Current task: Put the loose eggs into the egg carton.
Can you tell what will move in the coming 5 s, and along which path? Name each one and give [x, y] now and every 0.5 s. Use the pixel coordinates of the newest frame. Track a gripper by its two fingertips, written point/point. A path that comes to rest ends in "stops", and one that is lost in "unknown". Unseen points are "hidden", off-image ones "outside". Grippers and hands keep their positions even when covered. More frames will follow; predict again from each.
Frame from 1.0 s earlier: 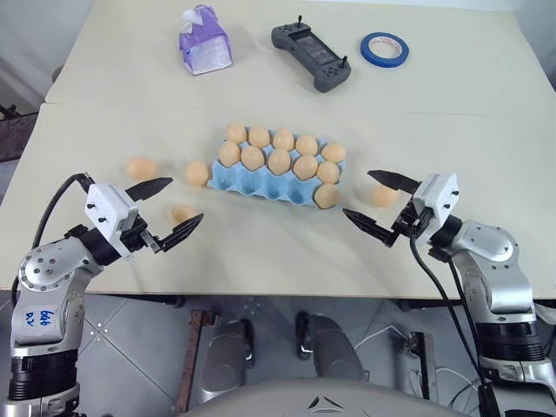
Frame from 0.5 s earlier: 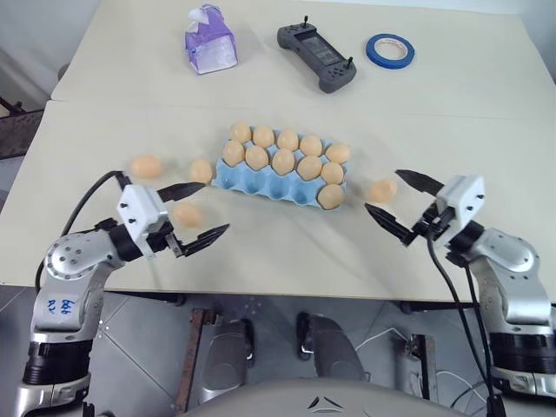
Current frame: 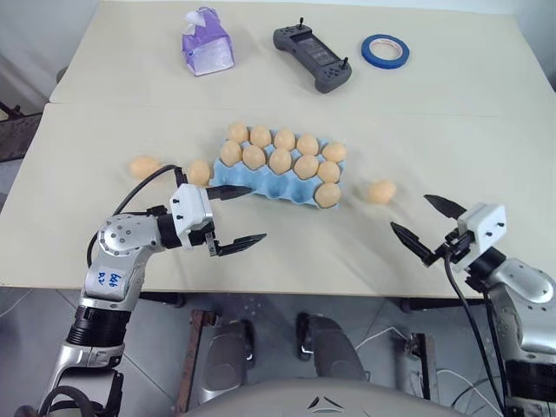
brown egg: [381, 192] [377, 186] [367, 165] [336, 163] [318, 176] [301, 189] stops
brown egg: hidden hidden [181, 217] [182, 217] [183, 216] [184, 215] [178, 211] [213, 201] [282, 173] [275, 184] [276, 184]
left gripper: [253, 189]/[267, 235] [252, 200]/[265, 242] [224, 196]/[245, 235] [192, 204]/[219, 238] [159, 214]/[191, 242] [126, 223]/[163, 247] [167, 199]/[193, 217] [209, 189]/[227, 205] [281, 159]/[295, 181] [235, 165]/[258, 202] [137, 202]/[175, 221]
right gripper: [424, 195]/[390, 222] [384, 171]/[356, 195] [379, 157]/[353, 173] [350, 158]/[330, 185] [337, 178]/[322, 213] [324, 197]/[314, 242] [320, 192]/[307, 237] [327, 190]/[311, 234] [342, 187]/[322, 229] [341, 182]/[320, 226] [331, 188]/[314, 230]

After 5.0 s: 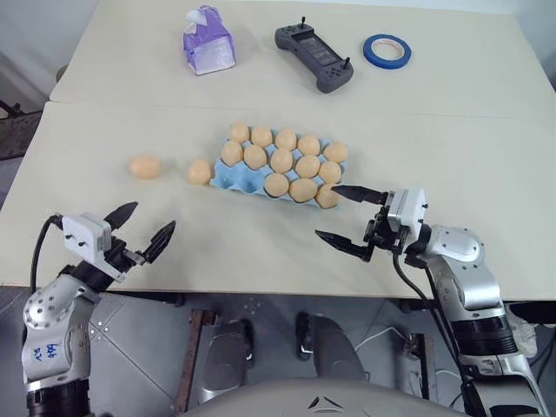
brown egg: [200, 172] [203, 170] [200, 170] [204, 171] [242, 177] [250, 177] stops
brown egg: [145, 167] [149, 164] hidden [148, 165] [148, 165] [147, 166] [143, 167] [145, 166] [146, 168] [172, 166] [221, 169]
left gripper: [137, 202]/[175, 221] [160, 161]/[197, 177] [187, 150]/[217, 162] [196, 162]/[219, 169] [238, 165]/[257, 182] [229, 160]/[254, 189] [137, 177]/[175, 198] [93, 187]/[137, 192] [126, 167]/[158, 171] [172, 153]/[193, 166] [222, 154]/[240, 174]

